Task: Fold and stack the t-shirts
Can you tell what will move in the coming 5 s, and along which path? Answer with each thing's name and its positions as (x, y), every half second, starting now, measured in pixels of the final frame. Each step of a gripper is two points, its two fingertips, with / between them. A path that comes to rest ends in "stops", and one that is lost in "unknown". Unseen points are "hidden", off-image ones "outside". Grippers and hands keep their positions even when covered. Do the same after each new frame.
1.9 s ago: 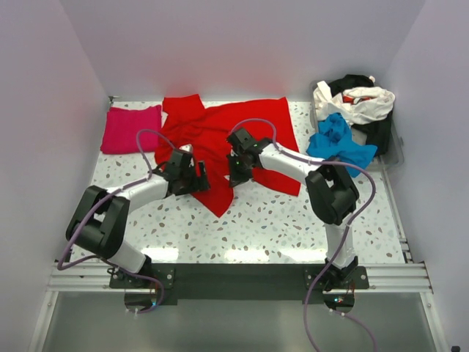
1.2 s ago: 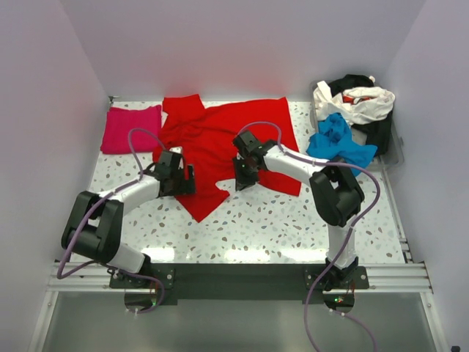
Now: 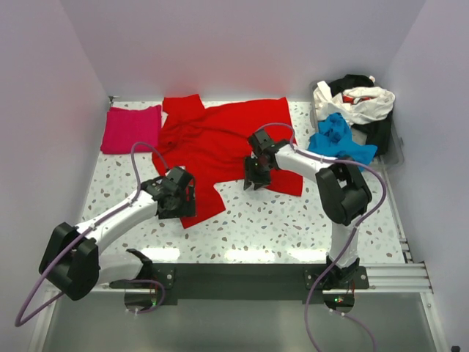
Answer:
red t-shirt: (225, 148) (225, 148) (225, 148) (225, 148) (225, 148) (226, 147) (226, 146) (226, 146) (228, 151) (230, 157) (231, 158)
robot's left gripper: (173, 217)/(192, 214) (171, 229)/(190, 227) (173, 226)/(191, 224) (181, 221)/(186, 220) (184, 219)/(184, 219) (179, 205)/(179, 205) (178, 198)/(178, 198) (175, 196)/(175, 196) (172, 194)/(172, 194) (164, 197)/(164, 197) (169, 188)/(169, 188)
robot's right gripper: (245, 188)/(254, 188) (251, 182)/(260, 183) (250, 183)/(259, 184) (251, 182)/(259, 184) (251, 182)/(260, 184) (264, 177)/(272, 179) (296, 186)/(306, 189) (295, 193)/(304, 196) (301, 194)/(301, 194) (311, 202)/(311, 202) (315, 194)/(315, 194)

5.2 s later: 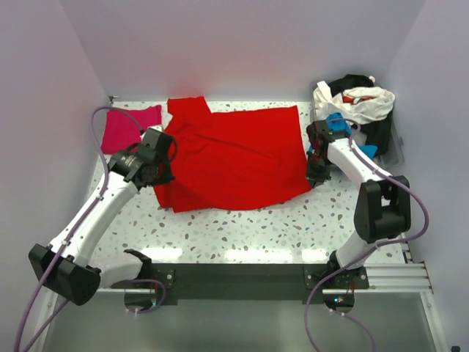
red t-shirt: (232, 158) (232, 150) (232, 147) (232, 145) (232, 144) (232, 144) (232, 144) (232, 144) (232, 144) (232, 146) (232, 149)
robot's left gripper: (167, 179)/(167, 179) (177, 149)/(177, 149) (178, 126)/(178, 126) (173, 122)/(173, 122) (165, 120)/(165, 120) (163, 118)/(163, 118) (155, 115)/(180, 114) (148, 164)/(169, 161) (149, 173)/(167, 169) (154, 178)/(168, 176) (159, 183)/(159, 183)
robot's right gripper: (312, 186)/(312, 186) (308, 165)/(308, 165) (304, 156)/(304, 156) (306, 151)/(306, 151) (306, 153)/(306, 153) (306, 153)/(306, 153) (295, 144)/(313, 147) (289, 161)/(303, 164) (296, 168)/(309, 170) (297, 169)/(309, 171) (305, 175)/(306, 175)

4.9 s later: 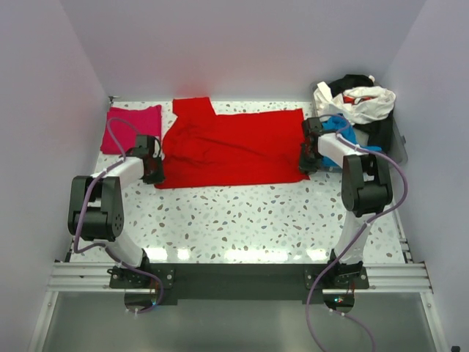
red t-shirt: (232, 147) (231, 156) (224, 166) (224, 166) (226, 169) (232, 179) stops
robot's left gripper: (160, 182)/(161, 182) (148, 190)/(148, 190) (128, 192)/(145, 188) (157, 175)/(174, 170) (164, 184)/(181, 179) (164, 191)/(181, 186) (141, 175)/(161, 164) (144, 190)/(163, 178) (145, 201)/(164, 189) stops
robot's right gripper: (304, 174)/(306, 174) (306, 192)/(308, 192) (302, 202)/(318, 203) (283, 183)/(299, 184) (279, 192)/(294, 193) (289, 206)/(305, 207) (231, 156)/(245, 153) (186, 181)/(196, 174) (176, 186)/(183, 179) (179, 183)/(184, 178) (183, 178)/(183, 178)

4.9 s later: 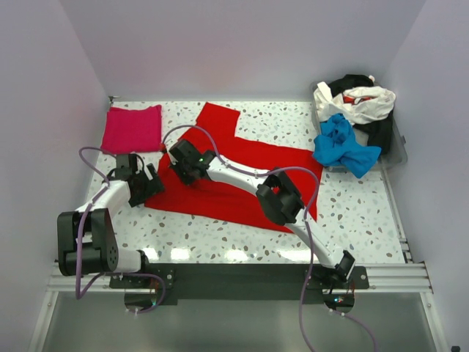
red t-shirt: (232, 179) (232, 179) (232, 178) (232, 178) (232, 178) (230, 181) (227, 184) (225, 190) (223, 196) (222, 200) (222, 200)
robot's left gripper: (145, 202)/(163, 190) (145, 201)/(163, 190) (144, 201)/(163, 190) (142, 201)/(162, 190) (171, 168)/(192, 163) (177, 170)/(197, 165) (165, 179)/(186, 173) (155, 186)/(176, 180) (154, 155)/(177, 150) (201, 127)/(223, 128) (217, 135)/(237, 137)
robot's right gripper: (183, 179)/(183, 179) (198, 167)/(198, 167) (218, 156)/(218, 156) (221, 159)/(234, 155) (258, 158)/(278, 157) (267, 183)/(287, 183) (268, 190)/(287, 191) (262, 209)/(281, 208) (272, 192)/(293, 193) (298, 183)/(318, 188) (303, 184)/(319, 190)

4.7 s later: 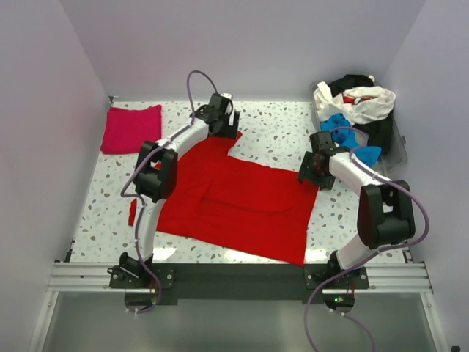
red t-shirt: (222, 200) (222, 200) (222, 200) (222, 200) (222, 200) (221, 200) (221, 203) (221, 209) (221, 213) stops
robot's left gripper: (213, 133)/(234, 134) (220, 135)/(239, 137) (229, 134)/(246, 138) (235, 134)/(242, 136) (234, 133)/(234, 133) (225, 126)/(225, 126) (203, 131)/(203, 131) (179, 153)/(179, 153) (167, 171)/(168, 171) (157, 184)/(170, 182) (169, 178)/(187, 176)
robot's right gripper: (302, 182)/(319, 188) (303, 184)/(318, 190) (305, 186)/(320, 193) (305, 181)/(320, 190) (309, 178)/(314, 181) (309, 179)/(309, 179) (310, 188)/(310, 188) (307, 195)/(307, 195) (307, 203)/(307, 203) (309, 208)/(318, 208) (296, 200)/(304, 202)

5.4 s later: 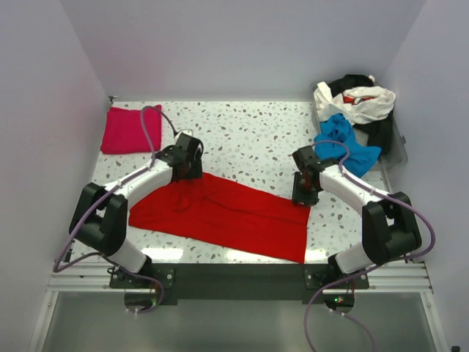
red t-shirt: (221, 213) (221, 213) (221, 213) (220, 213) (219, 212) (218, 210) (222, 210) (235, 209) (244, 206) stops
robot's left gripper: (179, 175)/(196, 173) (176, 175)/(193, 172) (177, 176)/(193, 174) (178, 173)/(194, 172) (177, 172)/(194, 171) (178, 169)/(194, 168) (178, 169)/(195, 169) (188, 164)/(207, 164) (185, 171)/(200, 169) (190, 176)/(203, 175) (192, 170)/(204, 168)
robot's right gripper: (295, 204)/(303, 206) (298, 208)/(305, 209) (303, 213)/(303, 213) (304, 227)/(304, 227) (300, 239)/(308, 239) (288, 223)/(301, 224) (277, 218)/(286, 219) (297, 208)/(306, 213) (304, 208)/(314, 212) stops

